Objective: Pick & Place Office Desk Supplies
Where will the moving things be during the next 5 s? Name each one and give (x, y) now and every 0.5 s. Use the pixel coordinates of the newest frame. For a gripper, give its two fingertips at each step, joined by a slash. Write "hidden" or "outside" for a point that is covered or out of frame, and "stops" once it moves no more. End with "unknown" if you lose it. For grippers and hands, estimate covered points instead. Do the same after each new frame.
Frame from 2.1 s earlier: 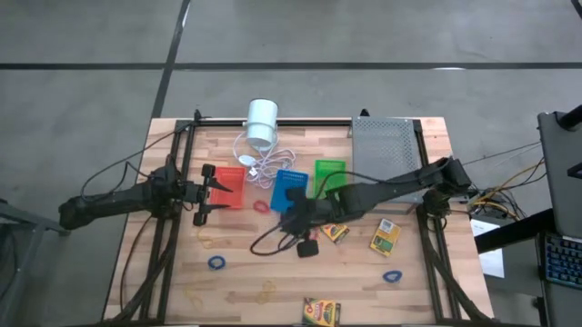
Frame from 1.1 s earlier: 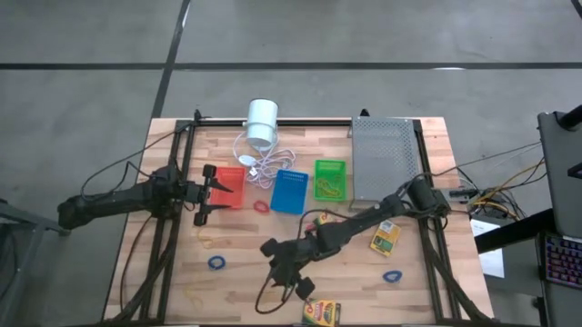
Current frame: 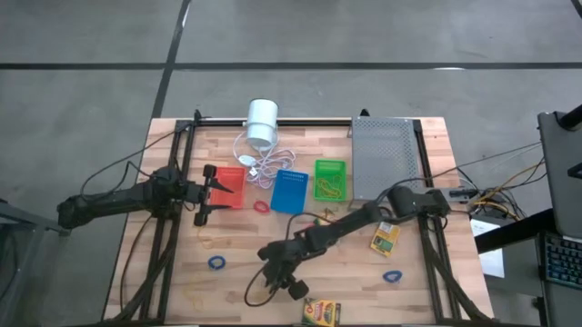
robot's right gripper: (270, 292)/(266, 287) (271, 292)/(269, 288) (271, 292)/(269, 288) (269, 290)/(266, 287) (272, 290)/(270, 287) (277, 285)/(275, 282) (285, 276)/(283, 273) (278, 280)/(275, 277) (280, 287)/(278, 284) stops

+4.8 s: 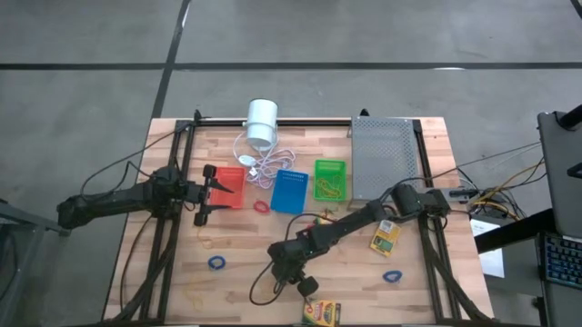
yellow rubber band: (269, 291) (270, 291) (272, 290) (275, 285) (286, 270) (304, 232) hidden hidden hidden hidden hidden
robot's right gripper: (283, 287)/(281, 284) (282, 285)/(282, 285) (279, 279)/(279, 279) (279, 266)/(279, 266) (288, 244)/(288, 244) (305, 208)/(305, 208) (319, 179)/(319, 179) (326, 170)/(326, 170) (331, 181)/(331, 181) (331, 189)/(331, 189) (325, 187)/(326, 186)

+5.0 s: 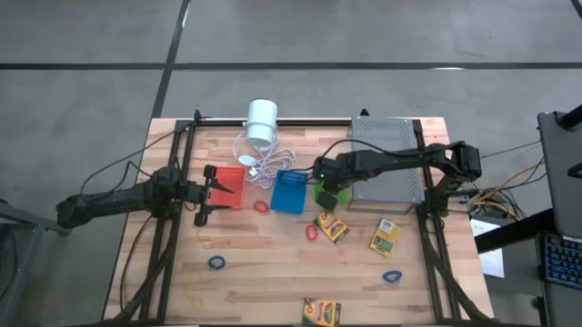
robot's left gripper: (235, 194)/(232, 208) (235, 194)/(232, 208) (235, 194)/(232, 208) (235, 194)/(232, 208) (235, 194)/(232, 208) (235, 194)/(232, 208) (235, 194)/(232, 208) (235, 194)/(232, 208) (235, 185)/(235, 198) (236, 187)/(235, 196) (223, 187)/(225, 194)
robot's right gripper: (325, 187)/(326, 186) (324, 188)/(327, 182) (315, 186)/(317, 180) (309, 196)/(311, 187) (332, 198)/(333, 188) (352, 198)/(352, 188) stops

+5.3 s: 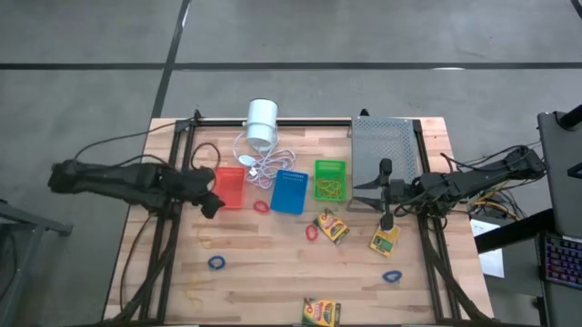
yellow rubber band: (205, 239) (205, 239) (205, 239) (205, 239) (205, 239) (205, 239) (205, 239) hidden (242, 213) (260, 200) (281, 189)
robot's left gripper: (218, 198)/(225, 205) (198, 218)/(209, 222) (202, 224)/(213, 228) (203, 221)/(212, 224) (205, 222)/(210, 224) (208, 224)/(208, 224) (210, 226)/(210, 226) (224, 215)/(224, 215) (243, 200)/(243, 200) (254, 193)/(254, 193) (280, 178)/(280, 178)

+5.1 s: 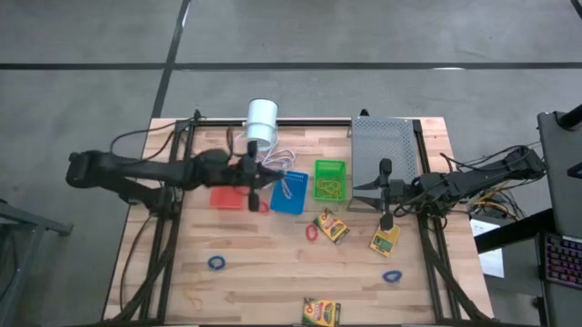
yellow rubber band: (286, 186) (310, 184) (334, 183) (330, 184) (328, 184) stops
robot's left gripper: (286, 176)/(286, 176) (315, 175)/(315, 175) (335, 177)/(335, 177) (331, 181)/(331, 181) (323, 186)/(323, 186) (324, 182)/(323, 192) (314, 175)/(316, 187) (271, 178)/(279, 188) (229, 212)/(240, 219) (204, 252)/(217, 257) (198, 277)/(211, 278)

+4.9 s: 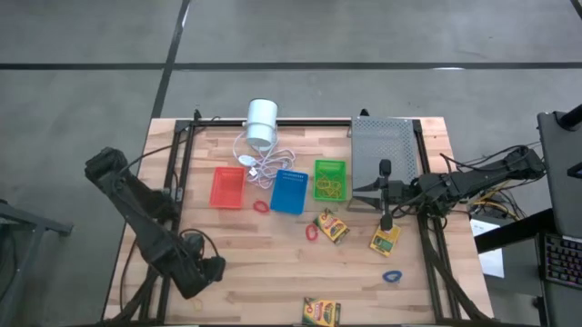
robot's left gripper: (196, 273)/(209, 274) (195, 278)/(207, 281) (193, 273)/(204, 278) (198, 277)/(209, 282) (198, 278)/(206, 281) (202, 279)/(207, 281) (199, 279)/(205, 281) (203, 282)/(206, 283) (205, 282)/(206, 282) (207, 284)/(207, 284) (209, 270)/(209, 270)

